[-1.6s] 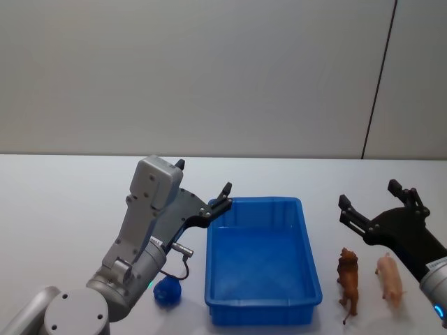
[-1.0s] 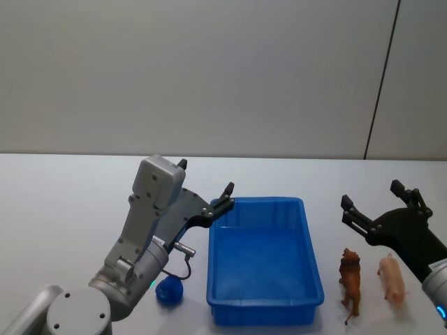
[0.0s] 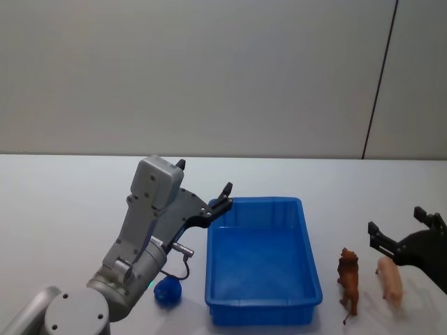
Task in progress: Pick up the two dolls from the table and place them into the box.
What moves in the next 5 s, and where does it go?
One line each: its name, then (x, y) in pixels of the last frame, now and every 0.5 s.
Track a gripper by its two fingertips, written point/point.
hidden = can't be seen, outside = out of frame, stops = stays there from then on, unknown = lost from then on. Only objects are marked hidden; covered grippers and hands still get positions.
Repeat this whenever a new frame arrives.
pink toy pig: (390, 281) (390, 281) (390, 281) (390, 281) (390, 281) (379, 258) (365, 230) (351, 202) (324, 226) (296, 250) (269, 274)
robot's right gripper: (371, 231)/(414, 216) (374, 257)/(415, 241) (373, 279)/(412, 263) (372, 294)/(410, 279) (373, 296)/(399, 287) (378, 286)/(392, 282) (373, 249)/(387, 243) (341, 218)/(354, 211) (289, 235)/(300, 226) (260, 255)/(282, 235) (276, 247)/(310, 222)

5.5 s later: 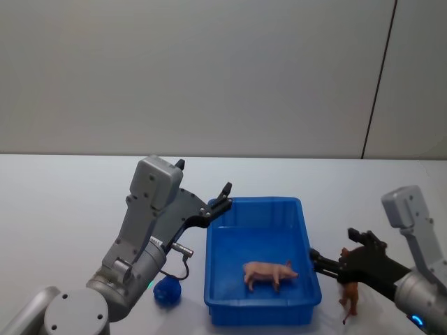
pink toy pig: (269, 274) (269, 274) (269, 274) (269, 274) (269, 274) (269, 274) (266, 275) (257, 275) (248, 274) stops
brown toy lion: (349, 281) (349, 281) (349, 281) (346, 261) (343, 242) (333, 224) (301, 236) (285, 269) (283, 273) stops
robot's left gripper: (178, 158)/(224, 179) (178, 158)/(224, 179) (178, 158)/(224, 179) (178, 158)/(224, 179) (178, 158)/(224, 179) (178, 158)/(224, 179) (178, 158)/(224, 179) (178, 158)/(224, 179) (178, 158)/(224, 179) (178, 158)/(224, 179) (168, 167)/(213, 190)
robot's right gripper: (313, 257)/(349, 237) (329, 265)/(365, 248) (329, 273)/(363, 258) (331, 270)/(350, 262) (332, 246)/(347, 240) (316, 208)/(331, 200) (281, 218)/(295, 209) (264, 235)/(289, 218) (282, 224)/(316, 204) (320, 220)/(355, 202) (334, 221)/(369, 203)

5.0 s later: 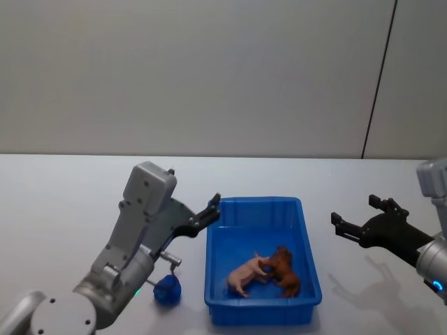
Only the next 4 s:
round blue toy: (168, 290) (168, 290) (168, 290) (168, 290) (168, 288) (169, 278) (170, 267) (193, 237) (223, 260)
robot's left gripper: (168, 167)/(213, 190) (142, 208)/(185, 229) (131, 246)/(172, 266) (135, 265)/(173, 284) (144, 273)/(176, 291) (154, 280)/(173, 291) (159, 265)/(174, 275) (181, 225)/(193, 234) (220, 206)/(242, 224)

